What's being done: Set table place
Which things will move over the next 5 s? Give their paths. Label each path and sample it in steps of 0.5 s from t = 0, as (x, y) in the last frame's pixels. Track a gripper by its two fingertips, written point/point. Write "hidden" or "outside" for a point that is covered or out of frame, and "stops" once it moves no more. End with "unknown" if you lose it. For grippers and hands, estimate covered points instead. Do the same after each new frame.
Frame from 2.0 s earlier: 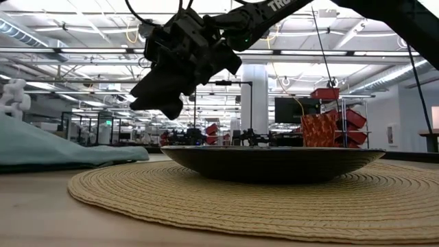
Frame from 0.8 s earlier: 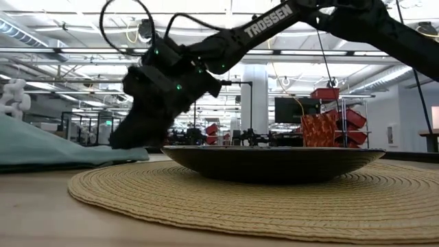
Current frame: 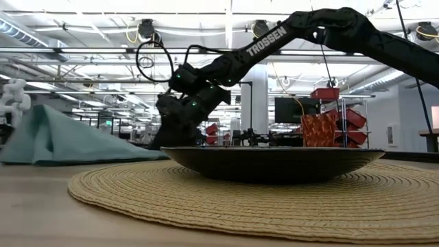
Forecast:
teal cloth napkin: (69, 141) (82, 141) (82, 141) (86, 140) (97, 138) (110, 132) (121, 128) stops
robot's left gripper: outside outside (1, 152)/(7, 153) (42, 164)/(48, 162) (55, 156)/(55, 156) (101, 139)/(101, 139) (118, 133)/(118, 133) (123, 129)/(123, 129) (128, 124)/(128, 124) (130, 121)/(130, 121) (132, 119)/(132, 119)
robot's right gripper: (152, 155)/(156, 159) (167, 157)/(170, 162) (172, 158)/(174, 163) (172, 158)/(173, 163) (170, 155)/(171, 161) (170, 138)/(171, 145) (176, 122)/(171, 136) (131, 92)/(124, 107) (129, 98)/(126, 110) (123, 108)/(122, 117) (113, 106)/(113, 106)

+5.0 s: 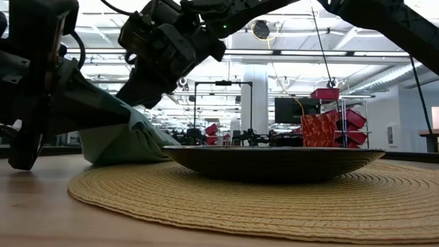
teal cloth napkin: (121, 130) (117, 135) (114, 139) (111, 142) (111, 142) (110, 142) (108, 143) (98, 144) (87, 145) (79, 147) (72, 151)
robot's left gripper: (132, 119)/(132, 119) (135, 111)/(135, 110) (133, 106)/(136, 96) (106, 46)/outside (78, 90)/(80, 52) (77, 113)/(79, 89) (101, 128)/(105, 108) (102, 125)/(106, 105) (70, 79)/(69, 55) (63, 28)/(58, 4) (49, 27)/(39, 4)
robot's right gripper: (113, 106)/(113, 106) (101, 95)/(101, 95) (102, 94)/(102, 94) (110, 100)/(110, 100) (155, 124)/(154, 124) (167, 138)/(166, 142) (182, 157)/(180, 161) (138, 139)/(137, 143) (128, 131)/(128, 136) (106, 128)/(107, 132) (89, 133)/(90, 139)

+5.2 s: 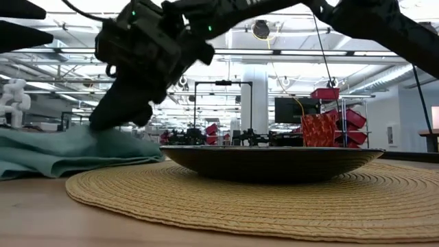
black plate: (272, 163) (272, 163) (272, 163) (272, 163) (278, 163) (282, 163) stops
round woven placemat: (264, 198) (264, 198) (264, 198) (264, 198) (270, 198) (274, 198) stops
robot's left gripper: (51, 34)/(42, 12) (62, 51)/(58, 36) (64, 171)/(61, 171) (57, 154)/(52, 154) (49, 157)/(43, 156) (50, 154)/(44, 152) (22, 155)/(13, 151) (37, 143)/(29, 139) (25, 156)/(18, 155) (20, 156)/(12, 153) (31, 154)/(25, 150)
robot's right gripper: (93, 118)/(93, 125) (134, 118)/(134, 120) (119, 113)/(121, 115) (89, 120)/(91, 125) (134, 160)/(134, 164) (92, 133)/(95, 137) (104, 155)/(106, 157) (96, 147)/(98, 150) (114, 145)/(116, 149) (135, 152)/(136, 154) (125, 143)/(126, 146)

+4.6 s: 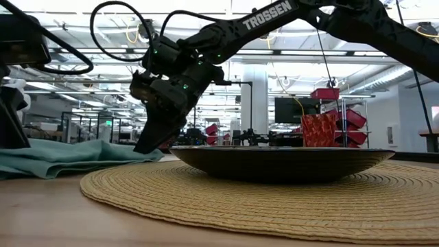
robot's left gripper: (20, 155)/(12, 152) (35, 159)/(29, 155) (65, 143)/(62, 137) (96, 92)/(96, 88) (85, 94)/(85, 94) (77, 98)/(76, 99) (73, 98)/(72, 99) (75, 97)/(74, 97) (82, 93)/(80, 92) (89, 87)/(87, 85) (90, 85)/(89, 82)
robot's right gripper: (136, 152)/(138, 155) (124, 142)/(124, 145) (118, 131)/(118, 134) (140, 107)/(140, 111) (210, 135)/(210, 136) (226, 137)/(228, 138) (243, 155)/(243, 155) (235, 154)/(235, 154) (232, 156)/(233, 156) (237, 160)/(237, 160) (240, 158)/(240, 159)

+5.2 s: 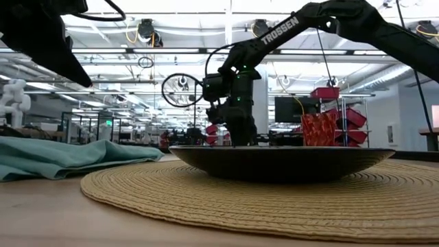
silver fork: hidden hidden hidden hidden hidden hidden hidden (180, 86) (158, 60) (147, 50) (136, 48)
robot's left gripper: (90, 86)/(88, 83) (90, 86)/(88, 84) (87, 85)/(83, 83) (83, 78)/(79, 76) (71, 75)/(65, 72) (63, 75)/(56, 71) (67, 73)/(60, 70) (89, 67)/(86, 64) (116, 49)/(120, 48) (114, 57)/(121, 55) (109, 58)/(116, 53)
robot's right gripper: (239, 157)/(241, 158) (214, 144)/(219, 146) (221, 153)/(228, 153) (222, 153)/(228, 153) (221, 154)/(228, 154) (225, 176)/(232, 175) (226, 170)/(226, 170) (175, 85)/(175, 85) (151, 49)/(151, 49) (142, 40)/(142, 40) (131, 40)/(131, 40)

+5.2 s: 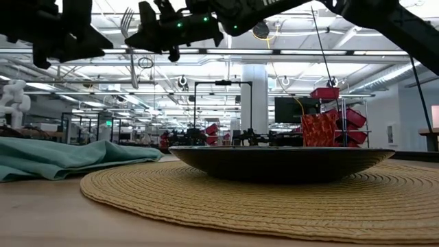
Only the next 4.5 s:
silver fork: (131, 50) (121, 40) (110, 39) (106, 42) (106, 44) (108, 45) (110, 46) (109, 46) (102, 46) (77, 57)
robot's left gripper: (107, 53)/(114, 48) (107, 54)/(115, 48) (110, 48)/(118, 43) (111, 48)/(119, 44) (113, 50)/(118, 47) (113, 55)/(118, 52) (116, 54)/(116, 54) (115, 55)/(115, 55) (110, 59)/(110, 59) (88, 70)/(88, 70)
robot's right gripper: (128, 42)/(128, 42) (118, 29)/(118, 29) (108, 34)/(108, 34) (103, 31)/(103, 31) (102, 32)/(102, 32) (103, 36)/(103, 36) (105, 38)/(105, 38) (99, 34)/(101, 37) (99, 38)/(102, 43) (144, 31)/(146, 34)

